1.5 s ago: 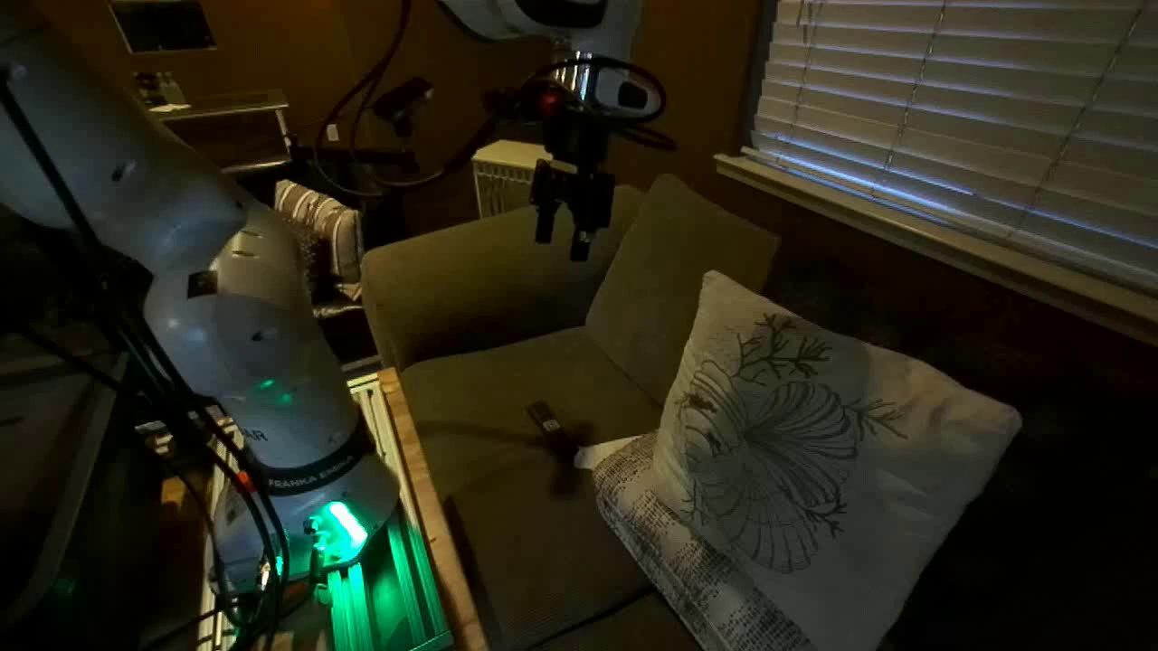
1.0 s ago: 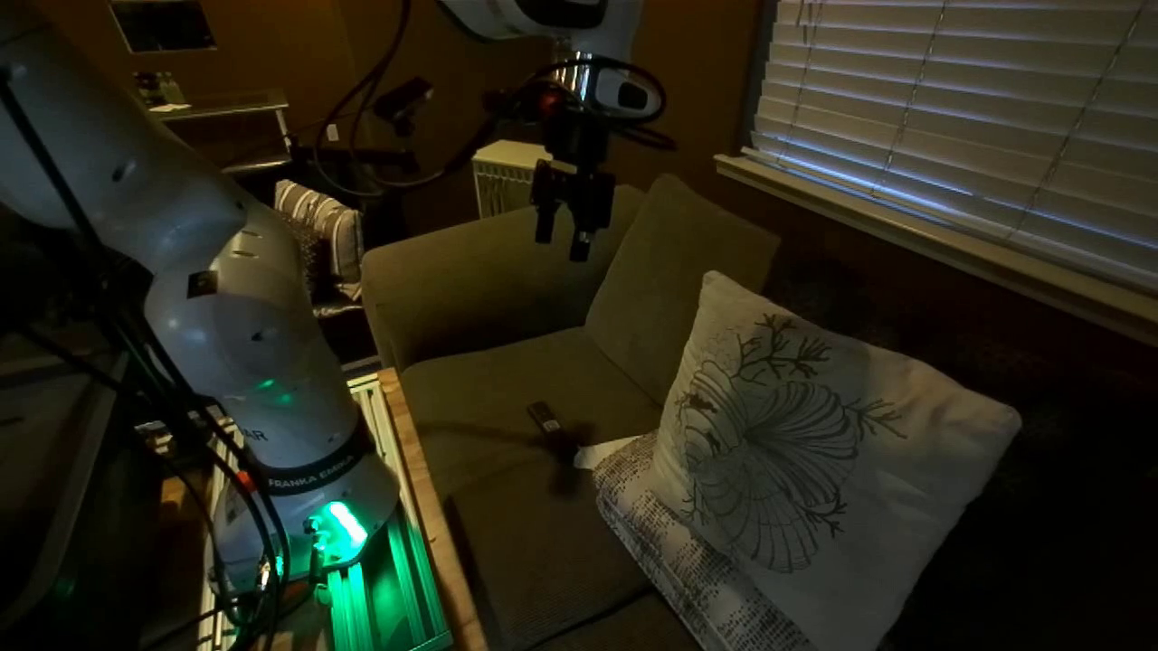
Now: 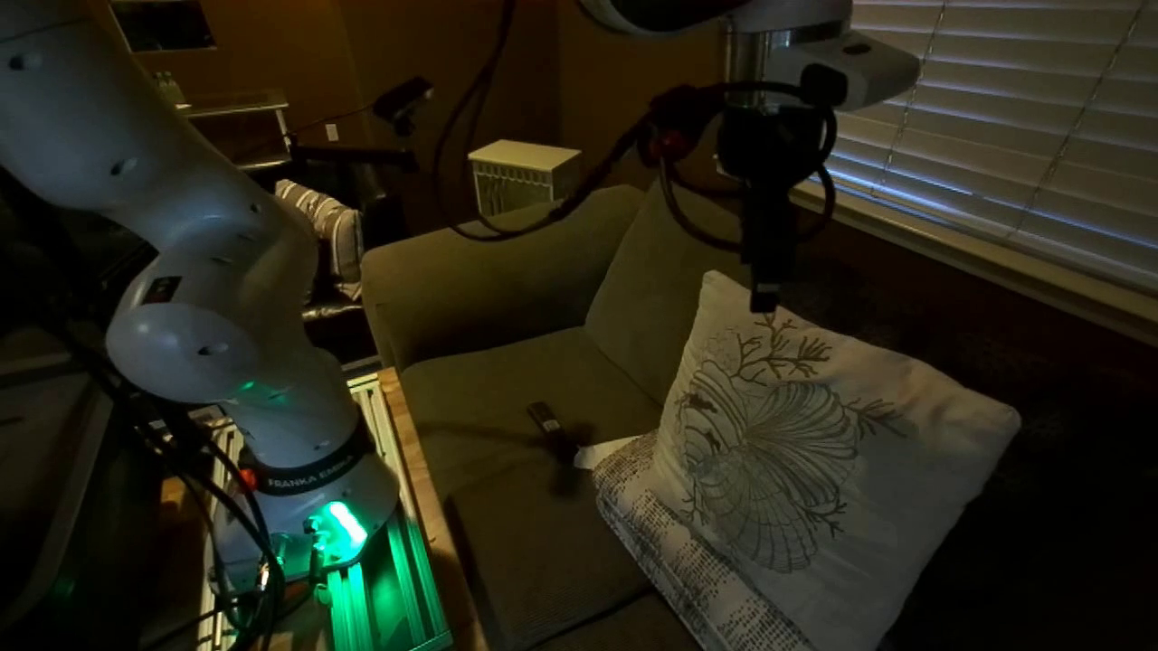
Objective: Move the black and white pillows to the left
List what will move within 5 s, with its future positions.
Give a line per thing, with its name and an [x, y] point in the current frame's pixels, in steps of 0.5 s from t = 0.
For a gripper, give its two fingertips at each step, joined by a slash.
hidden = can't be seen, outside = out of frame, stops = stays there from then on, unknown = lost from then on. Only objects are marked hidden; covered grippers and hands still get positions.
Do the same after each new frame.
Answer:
gripper: [763, 310]/[753, 266] [817, 350]/[834, 303] [825, 351]/[856, 306] [829, 354]/[855, 311] [844, 362]/[864, 316] [858, 363]/[875, 317] [873, 357]/[885, 309] [883, 356]/[891, 308] [896, 350]/[903, 301] [895, 354]/[904, 306] [914, 333]/[920, 284]

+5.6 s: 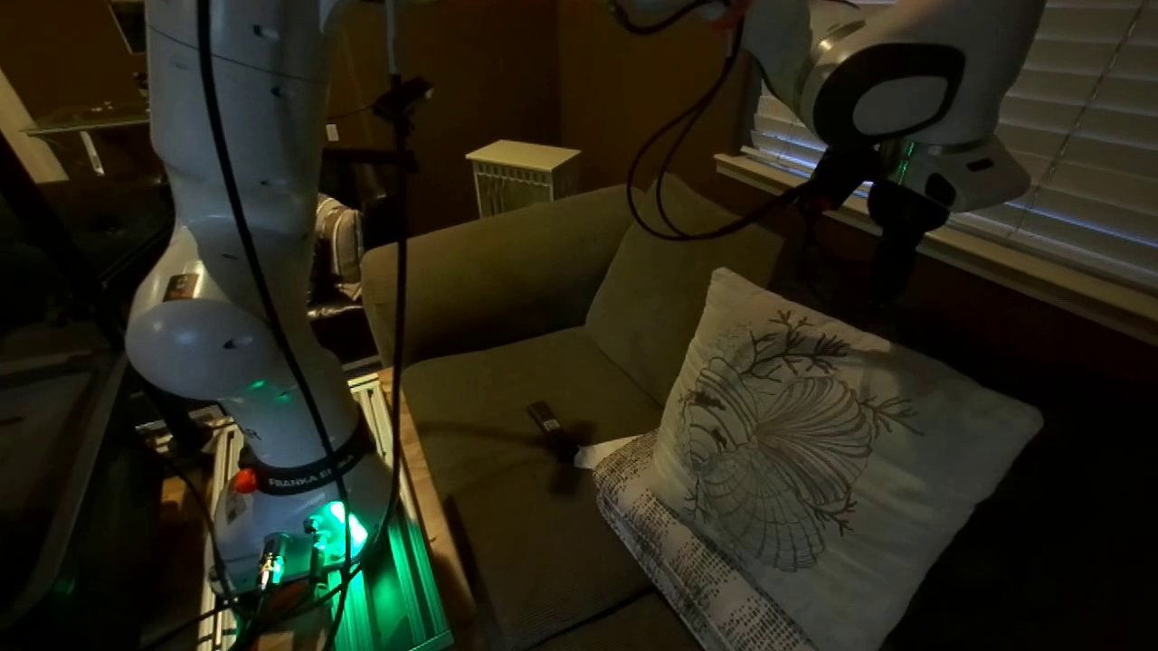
gripper: [875, 316]/[888, 275] [846, 343]/[864, 307] [865, 359]/[883, 316] [870, 352]/[887, 303] [875, 352]/[888, 301] [878, 360]/[890, 310] [880, 361]/[889, 322] [886, 342]/[890, 328] [889, 317]/[889, 316] [873, 325]/[874, 324] [857, 338]/[858, 337]

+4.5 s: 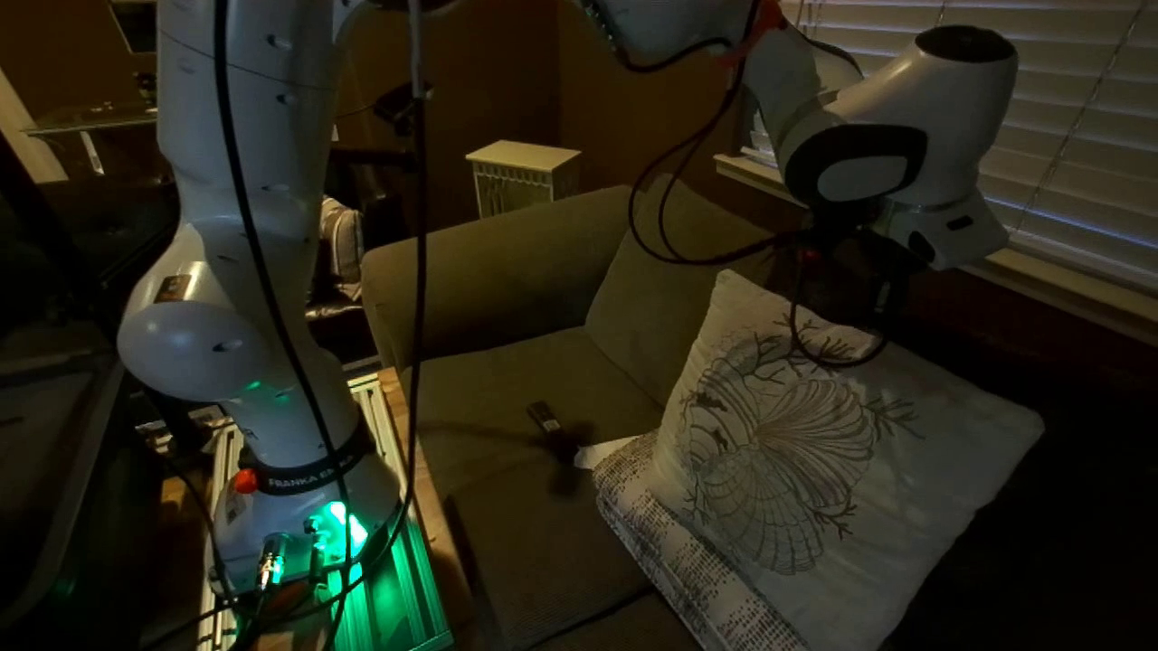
gripper: [875, 324]/[875, 324] [858, 337]/[858, 336] [846, 350]/[859, 331] [857, 345]/[881, 306] [851, 337]/[873, 300] [852, 367]/[872, 330] [888, 351]/[902, 307] [874, 357]/[887, 312] [876, 362]/[889, 317] [874, 342]/[884, 298] [862, 336]/[871, 298]

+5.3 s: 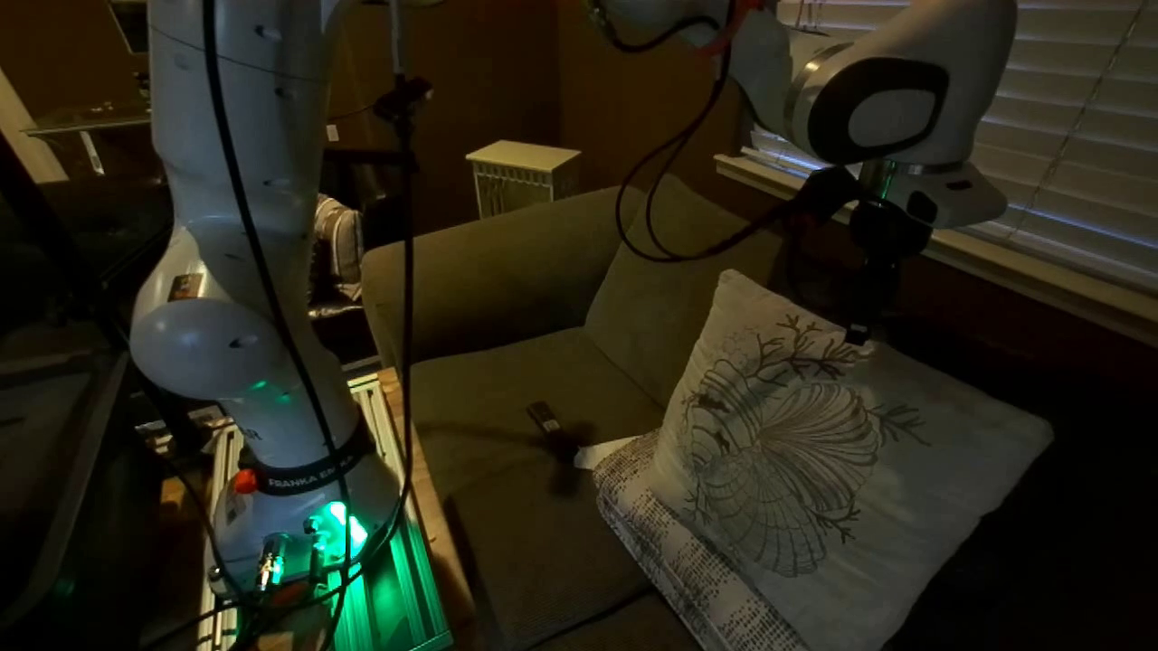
white seashell pillow: [831, 458] [831, 458] [834, 458] [834, 457] [831, 455] [827, 447] [808, 435] [803, 440] [809, 452] stops
gripper: [857, 343]/[868, 307] [849, 357]/[863, 322] [866, 364]/[879, 327] [864, 370]/[876, 333] [866, 369]/[872, 350] [865, 355]/[866, 350] [841, 330]/[843, 325] [821, 284]/[823, 279] [816, 237]/[820, 226] [840, 286]/[853, 255] [840, 325]/[851, 289]

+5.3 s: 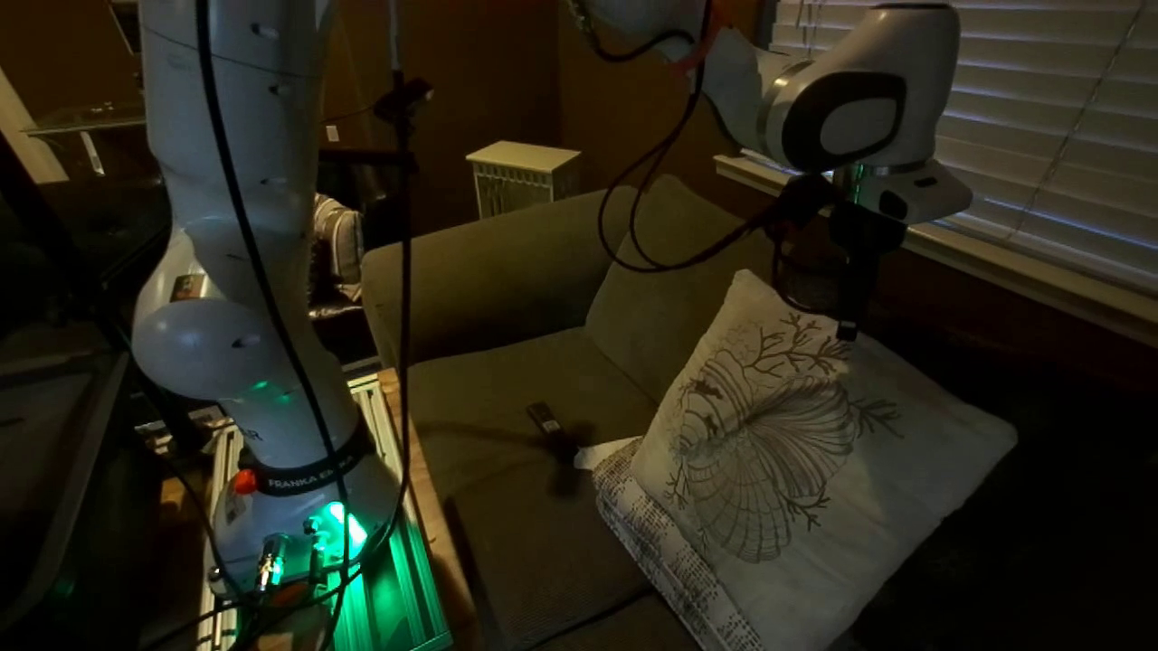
white seashell pillow: [809, 452] [809, 452] [809, 452] [809, 452] [809, 452] [801, 448] [794, 444] [774, 431] [756, 421] [728, 396] [700, 371]
black pillow: [955, 470] [955, 470] [955, 470] [954, 470] [952, 468] [939, 458] [926, 448] [899, 432] [876, 418] [844, 394] [814, 371]
gripper: [848, 337]/[857, 302] [870, 351]/[875, 314] [871, 357]/[875, 320] [867, 360]/[869, 341] [866, 355]/[866, 353] [863, 346]/[863, 344] [846, 334]/[846, 333] [823, 312]/[824, 311] [799, 301]/[800, 300] [772, 280]/[773, 279] [746, 263]/[748, 262]

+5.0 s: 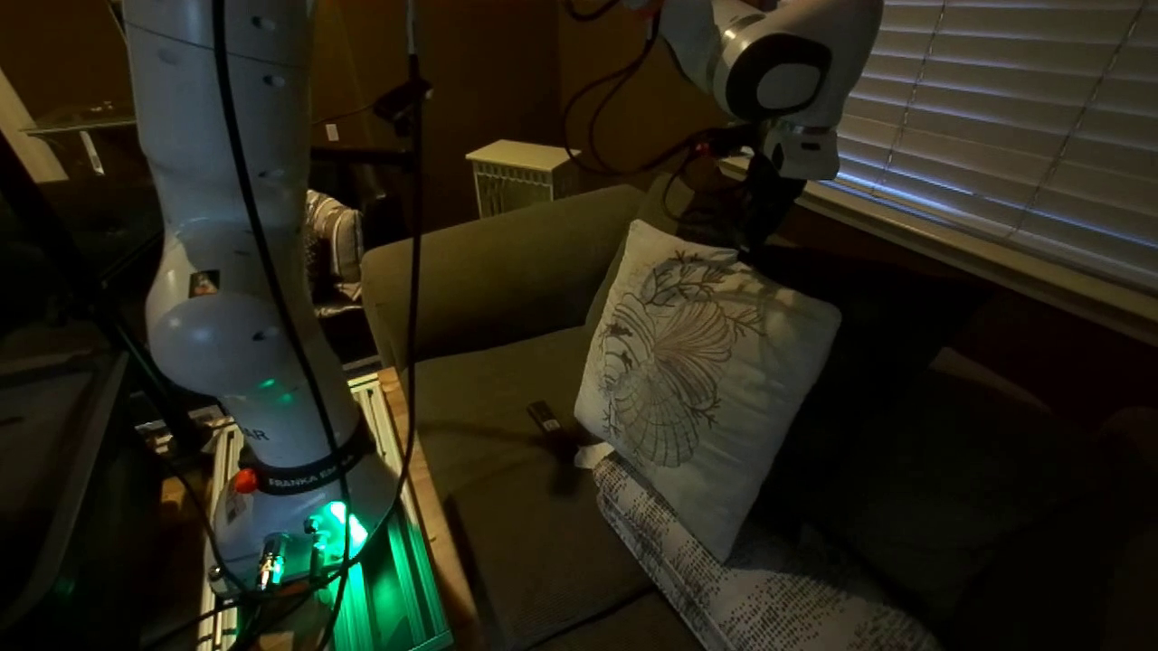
white seashell pillow: [700, 371] [694, 368] [677, 387] [668, 389] [661, 375] [650, 362] [638, 351] [634, 357] [621, 365] [609, 358] [598, 347]
black pillow: [814, 371] [806, 368] [785, 383] [770, 380] [758, 367] [745, 357] [733, 347] [728, 353] [708, 356] [693, 347] [680, 334]
gripper: [746, 263]/[748, 262] [741, 260]/[742, 260] [716, 279]/[718, 278] [700, 274]/[702, 274] [691, 263]/[692, 263] [685, 249]/[686, 249] [675, 243]/[677, 242] [671, 255]/[673, 254] [647, 263]/[649, 262] [636, 259]/[637, 258] [629, 244]/[630, 244]

